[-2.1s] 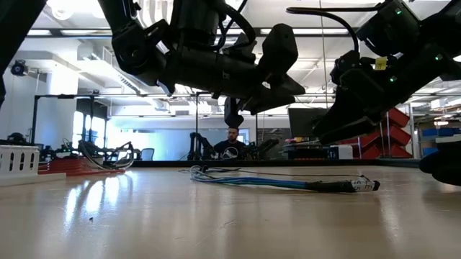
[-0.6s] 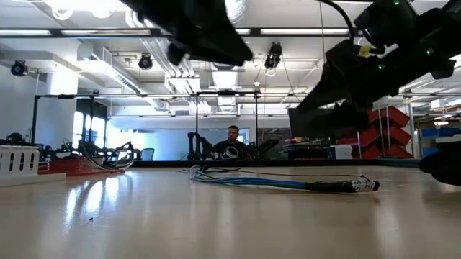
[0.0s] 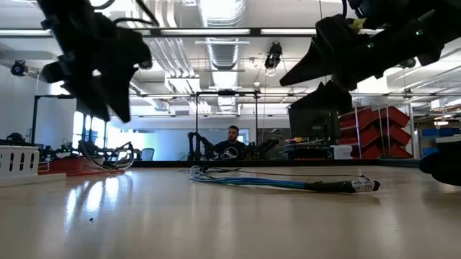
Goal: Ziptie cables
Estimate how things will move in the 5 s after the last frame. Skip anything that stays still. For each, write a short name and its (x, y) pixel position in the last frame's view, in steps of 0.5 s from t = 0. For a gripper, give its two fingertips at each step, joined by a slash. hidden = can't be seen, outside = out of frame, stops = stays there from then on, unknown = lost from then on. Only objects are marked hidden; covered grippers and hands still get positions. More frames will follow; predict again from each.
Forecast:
white slotted cable duct: (19, 161) (19, 161) (14, 161) (14, 161) (14, 162) (62, 163) (100, 158) (113, 148) (108, 152) (107, 163) (109, 164)
flat white duct cover: (30, 179) (30, 179) (30, 179) (30, 179) (27, 179) (73, 185) (98, 189) (105, 189) stops
blue cable bundle with taped end: (282, 182) (282, 182) (282, 182) (282, 182) (282, 182) (285, 182) (312, 184) (347, 187) (349, 187) (352, 187) (337, 179)
black zip tie: (212, 170) (212, 170) (212, 170) (212, 170) (212, 170) (213, 170) (224, 170) (238, 170) (239, 170) stops
left gripper: (128, 122)/(108, 121) (30, 163)/(9, 156) (24, 160)/(1, 155) (1, 164)/(0, 158) (0, 172)/(0, 167) (92, 177)/(86, 171) (171, 167)/(166, 162) (189, 151)/(185, 146) (180, 153)/(176, 149) (189, 165)/(186, 161) (208, 153)/(208, 148)
right gripper: (280, 83)/(290, 109) (272, 92)/(282, 115) (241, 109)/(254, 127) (243, 106)/(254, 124) (243, 106)/(253, 124) (252, 100)/(260, 111) (290, 113)/(320, 102) (338, 152)/(410, 132) (380, 182)/(449, 186) (402, 192)/(457, 203) (401, 179)/(453, 186)

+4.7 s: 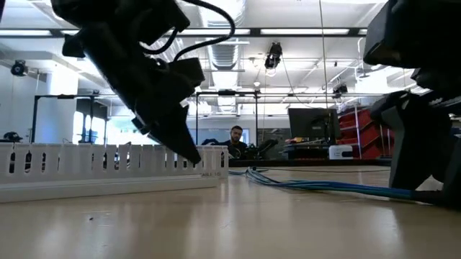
white slotted cable duct: (108, 164) (109, 164) (118, 163) (150, 161) (223, 154) (227, 162) stops
blue cable bundle with taped end: (352, 187) (328, 174) (310, 97) (298, 42) (298, 41) (270, 43) (191, 30) (107, 35) (99, 47) (166, 81) (161, 75)
black zip tie: (242, 170) (241, 171) (280, 130) (302, 104) hidden (285, 108) hidden (102, 135) (88, 129) (100, 137) hidden
left gripper: (197, 163)/(194, 159) (215, 145)/(218, 141) (234, 162)/(234, 157) (280, 163)/(275, 158) (345, 121)/(332, 121) (278, 75)/(268, 77) (156, 61)/(168, 52) (71, 49)/(105, 33) (78, 43)/(116, 32) (99, 67)/(133, 62) (145, 124)/(144, 118)
right gripper: (398, 197)/(454, 207) (403, 167)/(452, 173) outside outside outside outside (219, 11)/(223, 16) (141, 13)/(146, 19) (133, 32)/(138, 39) (206, 61)/(211, 64) (203, 48)/(208, 51)

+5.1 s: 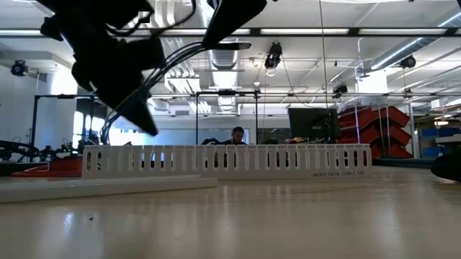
white slotted cable duct: (227, 162) (221, 162) (214, 163) (207, 163) (209, 163) (215, 163) stops
blue cable bundle with taped end: (160, 73) (165, 92) (170, 109) (158, 105) (113, 65) (169, 119) (215, 156) (223, 163) (227, 166) stops
black zip tie: hidden hidden (32, 140) (25, 143) (25, 146) (35, 126) (47, 117) (60, 91) (67, 82) (70, 83) (73, 91)
left gripper: (155, 135)/(146, 129) (126, 143)/(118, 140) (102, 149)/(95, 149) (96, 146)/(90, 144) (91, 135)/(88, 132) (90, 145)/(86, 144) (97, 150)/(91, 148) (103, 150)/(98, 148) (107, 149)/(102, 147) (116, 121)/(112, 122) (114, 90)/(103, 93)
right gripper: (202, 45)/(207, 49) (215, 65)/(220, 69) (226, 84)/(231, 86) (217, 79)/(222, 82) (176, 33)/(181, 37) (236, 72)/(241, 74) (289, 117)/(294, 117) (310, 145)/(317, 145) (322, 148)/(330, 148) (293, 114)/(302, 114) (191, 71)/(197, 74)

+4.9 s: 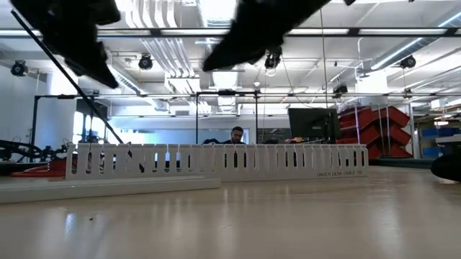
black zip tie: (74, 86) (71, 111) (76, 91) (63, 109) (83, 109) (94, 110) (83, 105) (83, 105) (86, 107) (81, 104) (85, 106)
left gripper: (117, 86)/(113, 88) (100, 107)/(63, 112) (109, 59)/(78, 68) (108, 58)/(81, 63) (108, 55)/(78, 59) (106, 60)/(74, 65) stops
right gripper: (202, 69)/(207, 70) (146, 81)/(153, 87) (72, 81)/(78, 88) (58, 105)/(63, 110) (74, 102)/(80, 108) (90, 107)/(96, 112) (87, 106)/(94, 111) (87, 101)/(96, 105) (90, 103)/(101, 108) (84, 111)/(95, 116) (84, 110)/(97, 114)

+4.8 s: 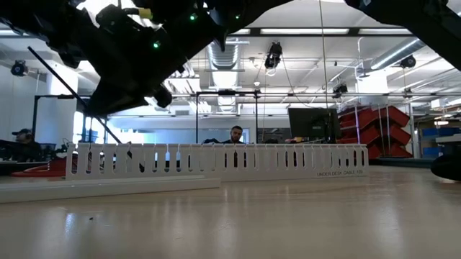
white slotted cable duct: (218, 163) (218, 163) (218, 163) (221, 163) (224, 163) (227, 163) (227, 163) (228, 163) (228, 163) (230, 163) (234, 162)
blue cable bundle with taped end: (227, 166) (227, 166) (228, 166) (233, 166) (237, 166) (241, 166) (242, 166) (242, 166) (243, 166) (244, 166) (248, 166)
black zip tie: (84, 105) (88, 108) (92, 112) (100, 119) (108, 126) (115, 132) (123, 137) (127, 141) hidden hidden hidden
left gripper: (104, 62)/(73, 68) (104, 62)/(73, 68) (104, 63)/(72, 68) (102, 66)/(71, 72) (101, 69)/(69, 76) (99, 83)/(72, 87) (94, 131)/(83, 129) (96, 155)/(89, 159) (102, 160)/(93, 170) (104, 161)/(94, 174) (106, 159)/(97, 172)
right gripper: (84, 112)/(96, 117) (84, 106)/(100, 111) (87, 105)/(105, 109) (100, 121)/(114, 123) (113, 137)/(124, 137) (126, 150)/(133, 149) (131, 152)/(139, 150) (129, 154)/(139, 152) stops

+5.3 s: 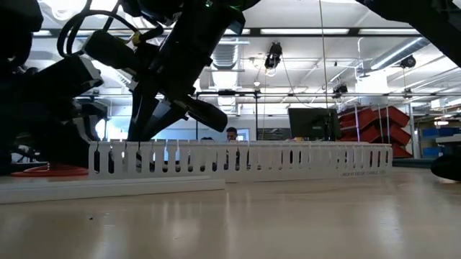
white slotted cable duct: (239, 161) (242, 160) (245, 160) (243, 157) (229, 158) (226, 159) (222, 160) (219, 161) stops
blue cable bundle with taped end: (252, 166) (254, 165) (255, 165) (253, 163) (241, 164) (239, 165) (236, 165) stops
black zip tie: hidden hidden hidden hidden (130, 129) hidden hidden hidden hidden (128, 150) hidden
left gripper: (108, 155)/(99, 168) (113, 151)/(103, 164) (117, 147)/(107, 160) (117, 142)/(107, 158) (113, 144)/(105, 158) (110, 145)/(103, 159) (107, 147)/(101, 161) (104, 148)/(99, 162) stops
right gripper: (129, 151)/(138, 150) (130, 151)/(139, 149) (131, 150)/(140, 149) (133, 147)/(141, 145) (133, 148)/(141, 147) (128, 146)/(141, 146) (123, 144)/(140, 146) (119, 142)/(140, 145) (198, 146)/(207, 146) (227, 150)/(231, 150) (226, 145)/(230, 145)

